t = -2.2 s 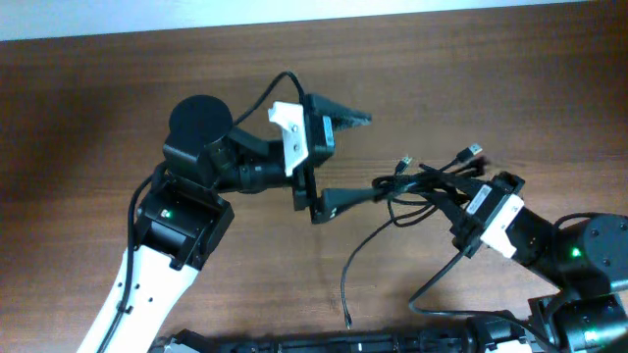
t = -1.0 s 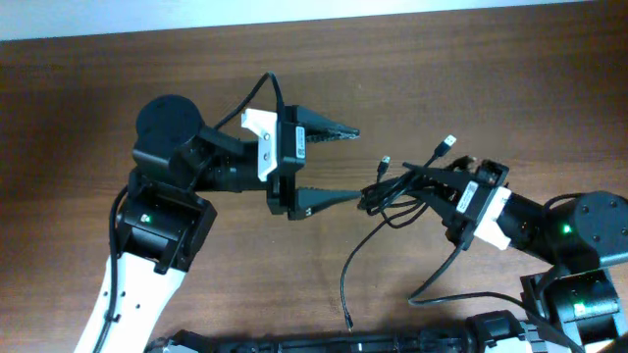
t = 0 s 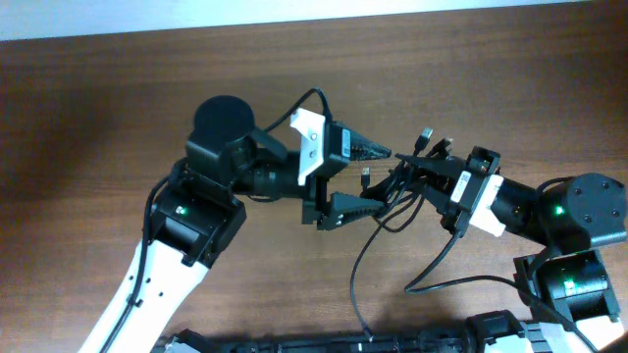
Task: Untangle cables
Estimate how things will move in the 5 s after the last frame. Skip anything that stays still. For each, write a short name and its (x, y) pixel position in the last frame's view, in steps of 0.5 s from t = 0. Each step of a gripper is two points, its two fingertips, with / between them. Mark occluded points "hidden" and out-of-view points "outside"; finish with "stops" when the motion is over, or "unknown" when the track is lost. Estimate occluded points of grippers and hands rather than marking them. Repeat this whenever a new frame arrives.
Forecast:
black cable bundle: (398, 193) (395, 193) (393, 191) (393, 187) (398, 180) (402, 173) (404, 167) (403, 158) (385, 128) (371, 117) (372, 118)
robot's left gripper: (389, 155)/(390, 205) (369, 139)/(371, 185) (356, 115)/(365, 157) (377, 135)/(383, 175) (374, 142)/(382, 182) (382, 154)/(388, 195) (387, 171)/(388, 186) (384, 159)/(384, 159) (367, 123)/(367, 123) (348, 113)/(348, 113) (370, 132)/(370, 132)
robot's right gripper: (392, 167)/(396, 157) (392, 164)/(395, 156) (390, 161)/(394, 152) (390, 161)/(394, 152) (394, 152)/(401, 138) (403, 133)/(412, 120) (405, 130)/(414, 117) (398, 141)/(422, 106) (385, 168)/(423, 112) (406, 129)/(452, 108) (399, 134)/(428, 123)

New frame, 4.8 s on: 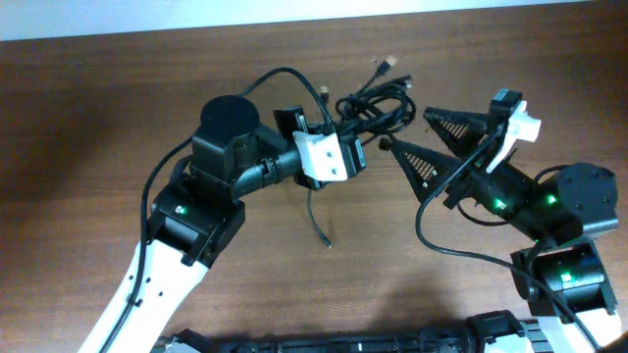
black cable bundle: (369, 115) (374, 121) (382, 129) (392, 140) (401, 151) (392, 151) (381, 157) (389, 140) (402, 110) (398, 128) (387, 153)
robot's left gripper: (360, 123)/(360, 123) (370, 130)/(370, 130) (347, 80)/(347, 80) (371, 110)/(371, 110) (378, 121)/(378, 121) (393, 140)/(393, 140) (384, 102)/(384, 102) (345, 67)/(389, 115) (300, 63)/(346, 97) (326, 80)/(362, 122) (354, 113)/(359, 125)
robot's right gripper: (395, 142)/(425, 112) (413, 132)/(450, 138) (407, 143)/(446, 141) (400, 167)/(439, 118) (407, 152)/(447, 105) (417, 148)/(424, 138) (413, 164)/(413, 163) (414, 148)/(415, 147) (436, 115)/(437, 115) (418, 138)/(418, 137) (409, 131)/(413, 124)

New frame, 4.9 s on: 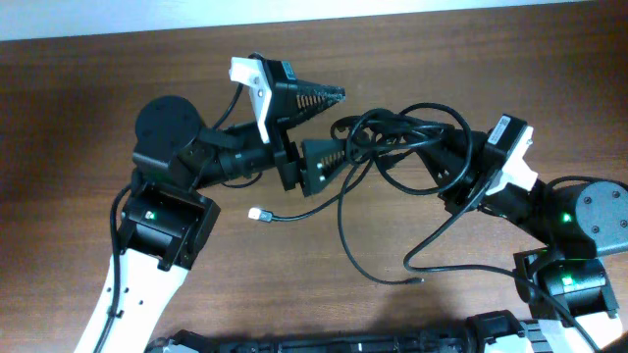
black cable bundle: (389, 157) (381, 136) (365, 125) (382, 155) (398, 185) (392, 192) (389, 191) (387, 189) (385, 186) (384, 184) (379, 179)
robot's left gripper: (345, 96)/(367, 142) (355, 116)/(355, 116) (345, 106)/(345, 107) (371, 140)/(371, 140) (382, 170)/(382, 170) (348, 101)/(382, 160) (343, 97)/(380, 154) (381, 113)/(403, 180) (374, 113)/(394, 150) (363, 122)/(385, 152) (358, 128)/(368, 139)
robot's right gripper: (409, 132)/(413, 125) (395, 150)/(415, 119) (384, 194)/(415, 134) (388, 192)/(427, 125) (392, 188)/(416, 142) (399, 174)/(399, 174) (429, 144)/(430, 144) (403, 169)/(403, 169) (398, 173)/(398, 173) stops

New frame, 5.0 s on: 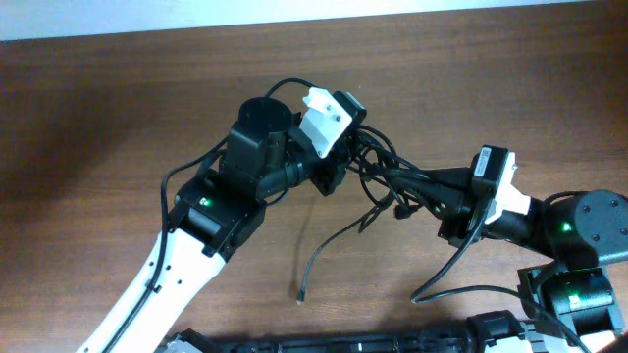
black cable bundle: (379, 179) (384, 171) (395, 161) (368, 144) (346, 129) (376, 125) (395, 130) (395, 149) (389, 178) (377, 214) (368, 241)
robot's left gripper: (358, 128)/(368, 139) (360, 132)/(360, 133) (353, 128)/(353, 128) (284, 115)/(284, 115) (335, 116)/(335, 116) (364, 107)/(364, 107) (345, 45)/(345, 45) (339, 56)/(339, 56) (379, 125)/(379, 125) (369, 185)/(369, 185) (376, 195)/(376, 195)
robot's right gripper: (398, 173)/(398, 173) (404, 157)/(404, 157) (440, 136)/(440, 136) (462, 128)/(468, 130) (428, 131)/(469, 129) (408, 142)/(446, 141) (402, 151)/(439, 153) (408, 161)/(448, 139) (440, 141)/(493, 131) (395, 204)/(418, 164) (388, 224)/(398, 192)

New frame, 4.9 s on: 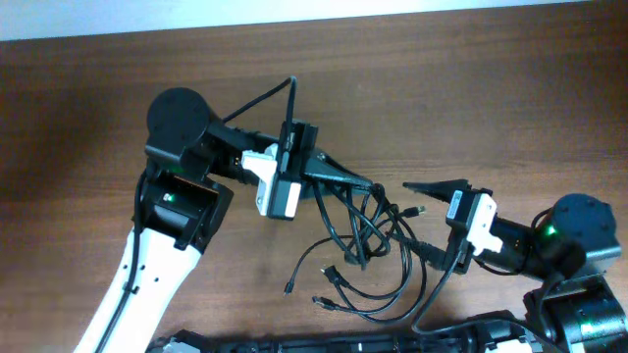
black cable bundle: (368, 242) (370, 234) (372, 226) (377, 215) (395, 191) (397, 182) (367, 182) (373, 187) (376, 169) (375, 146) (355, 130)
robot's left gripper: (369, 189)/(369, 189) (381, 190)/(381, 190) (378, 185)/(378, 185) (347, 142)/(347, 142) (345, 143)/(345, 143) (343, 146)/(343, 146) (333, 136)/(333, 136) (346, 124)/(346, 124) (365, 110)/(365, 110) (353, 82)/(353, 82) (319, 53)/(319, 53)
robot's right gripper: (388, 228)/(403, 185) (384, 225)/(391, 194) (389, 205)/(389, 204) (398, 177)/(398, 176) (457, 145)/(458, 145) (477, 152)/(477, 152) (469, 145)/(485, 161) (425, 160)/(458, 162) (386, 175)/(416, 166) (381, 169)/(409, 156) (388, 173)/(420, 167)

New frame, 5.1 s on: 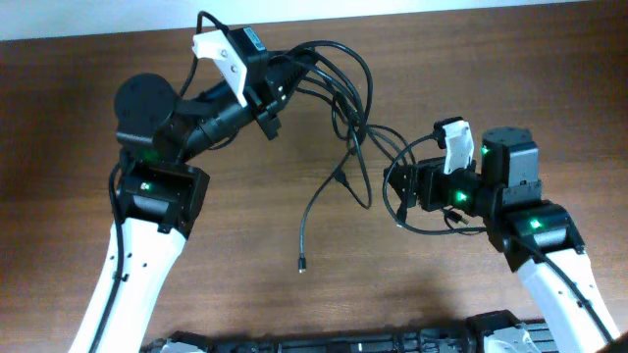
black cable bundle: (350, 127) (351, 179) (371, 201) (387, 217) (387, 215) (387, 214) (374, 200) (358, 176) (344, 159) (329, 146) (317, 136)
robot's left gripper: (315, 54)/(315, 54) (338, 117)/(338, 117) (369, 164)/(369, 164) (385, 155)/(385, 155) (384, 158)/(384, 158) (382, 178)/(382, 178) (368, 183)/(368, 183) (294, 123)/(294, 123) (266, 107)/(266, 107) (250, 90)/(250, 90) (247, 89)/(247, 89)
robot's right gripper: (386, 171)/(417, 164) (397, 160)/(432, 129) (379, 201)/(399, 146) (379, 204)/(398, 144) (386, 168)/(428, 103) (414, 112)/(474, 72) (424, 110)/(476, 107) (454, 120)/(507, 126) (450, 132)/(501, 137) (450, 147)/(491, 163) (435, 151)/(471, 163)

